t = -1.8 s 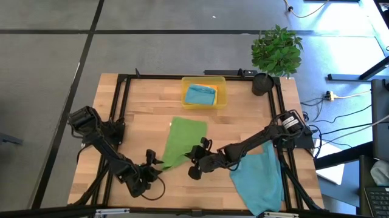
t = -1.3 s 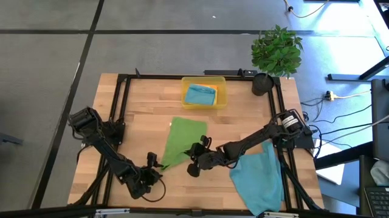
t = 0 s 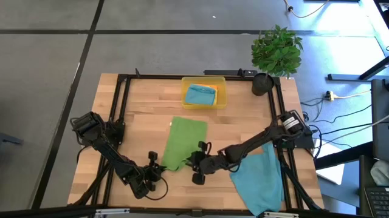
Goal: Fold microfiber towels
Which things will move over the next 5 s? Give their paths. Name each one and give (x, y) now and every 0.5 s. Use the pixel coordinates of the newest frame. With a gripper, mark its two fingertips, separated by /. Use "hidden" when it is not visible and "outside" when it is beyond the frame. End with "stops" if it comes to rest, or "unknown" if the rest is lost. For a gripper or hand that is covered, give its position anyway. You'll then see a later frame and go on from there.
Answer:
green microfiber towel: (184, 143) (185, 145) (185, 146) (185, 145) (186, 144) (186, 144) (187, 142) (187, 142) (186, 142) (181, 153) (178, 161)
robot's left gripper: (166, 167)/(166, 167) (166, 167)/(166, 167) (166, 167)/(166, 167) (168, 166)/(168, 166) (171, 163)/(171, 163) (172, 154)/(172, 154) (172, 152)/(172, 152) (172, 152)/(172, 152) (171, 151)/(171, 151) (160, 171)/(160, 171) (153, 186)/(153, 186)
robot's right gripper: (186, 164)/(186, 160) (195, 177)/(195, 165) (199, 181)/(198, 170) (197, 179)/(197, 169) (189, 181)/(189, 170) (183, 178)/(185, 168) (186, 174)/(189, 163) (192, 172)/(195, 164) (194, 169)/(194, 167) (190, 182)/(190, 182) (187, 189)/(187, 189)

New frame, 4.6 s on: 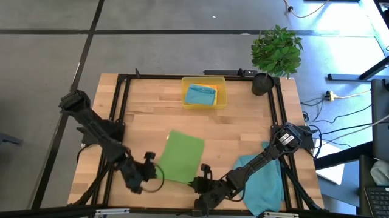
green microfiber towel: (180, 156) (177, 162) (179, 156) (178, 151) (179, 150) (178, 148) stops
robot's left gripper: (157, 177)/(157, 177) (154, 185)/(154, 185) (161, 162)/(161, 162) (165, 141)/(165, 141) (170, 137)/(170, 137) (169, 134)/(168, 135) (167, 128)/(167, 132) (164, 138)/(164, 141) (159, 154)/(158, 157) stops
robot's right gripper: (188, 185)/(188, 185) (187, 190)/(187, 189) (195, 170)/(195, 170) (197, 152)/(197, 152) (201, 149)/(201, 149) (199, 148)/(202, 145) (200, 148)/(203, 145) (192, 153)/(195, 150) (189, 152)/(189, 151) (191, 146)/(191, 146) (183, 151)/(183, 150)

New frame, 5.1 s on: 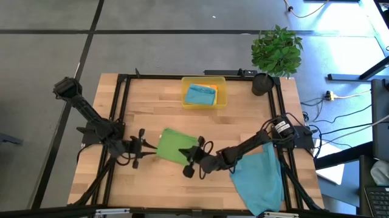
green microfiber towel: (177, 147) (177, 147) (177, 147) (177, 147) (177, 147) (177, 147) (177, 146) (176, 145) (176, 147) (174, 153) (171, 158)
robot's left gripper: (157, 150)/(157, 153) (159, 145)/(159, 149) (160, 151)/(159, 155) (173, 162)/(173, 166) (188, 172)/(187, 176) (191, 164)/(190, 170) (190, 161)/(189, 167) (191, 157)/(191, 162) (190, 159)/(190, 159) (183, 169)/(183, 169) (173, 173)/(173, 173)
robot's right gripper: (180, 151)/(180, 150) (170, 138)/(170, 138) (173, 146)/(173, 146) (195, 157)/(195, 156) (197, 161)/(197, 160) (196, 163)/(196, 163) (196, 160)/(196, 160) (196, 159)/(196, 158) (196, 159)/(196, 158) (194, 163)/(194, 162) (193, 175)/(191, 165)

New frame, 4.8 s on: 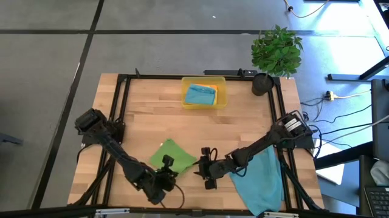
green microfiber towel: (172, 158) (169, 158) (170, 156) (176, 152) (183, 147) (186, 150) (182, 163) (179, 168) stops
robot's left gripper: (178, 174)/(178, 174) (169, 171)/(169, 171) (169, 174)/(169, 174) (169, 174)/(169, 174) (174, 162)/(174, 162) (183, 158)/(183, 158) (168, 178)/(168, 178) (164, 180)/(164, 180) (162, 186)/(161, 189) (165, 180)/(163, 187) (172, 182)/(171, 190)
robot's right gripper: (194, 173)/(193, 165) (189, 174)/(187, 165) (189, 170)/(187, 163) (189, 166)/(188, 164) (196, 152)/(196, 152) (207, 154)/(207, 154) (197, 181)/(197, 181) (191, 182)/(191, 182) (185, 172)/(185, 172) (183, 164)/(183, 164) (183, 165)/(183, 165)

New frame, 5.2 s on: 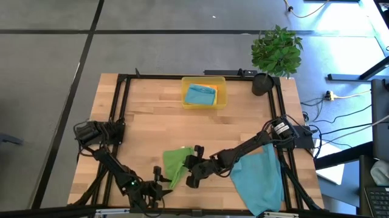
green microfiber towel: (177, 166) (178, 167) (182, 173) (181, 169) (182, 167) (184, 165) (188, 164) (189, 161) (190, 157) stops
robot's left gripper: (173, 182)/(172, 190) (170, 185)/(170, 186) (167, 189)/(167, 189) (166, 174)/(166, 174) (171, 166)/(171, 166) (171, 160)/(171, 160) (175, 169)/(175, 169) (179, 161)/(179, 161) (181, 151)/(181, 151) (180, 146)/(180, 148) (181, 139)/(181, 143)
robot's right gripper: (183, 165)/(183, 165) (186, 168)/(186, 168) (193, 193)/(193, 193) (192, 179)/(192, 179) (190, 176)/(190, 176) (191, 175)/(191, 175) (200, 171)/(200, 171) (201, 165)/(201, 165) (203, 156)/(203, 156) (203, 152)/(204, 150) (203, 149)/(206, 145)

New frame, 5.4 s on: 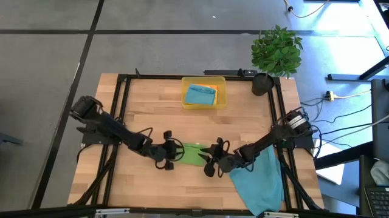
robot's left gripper: (184, 148)/(184, 152) (185, 144)/(185, 147) (182, 161)/(181, 165) (184, 163)/(182, 170) (190, 156)/(189, 163) (192, 150)/(190, 156) (190, 155)/(189, 158) (189, 158)/(189, 158) stops
robot's right gripper: (199, 154)/(201, 150) (198, 149)/(200, 145) (198, 149)/(200, 146) (198, 149)/(200, 146) (198, 150)/(200, 146) (197, 150)/(199, 147) (197, 150)/(199, 147) (198, 152)/(199, 148) (202, 168)/(203, 161) (196, 172)/(197, 160) (196, 168)/(197, 157)

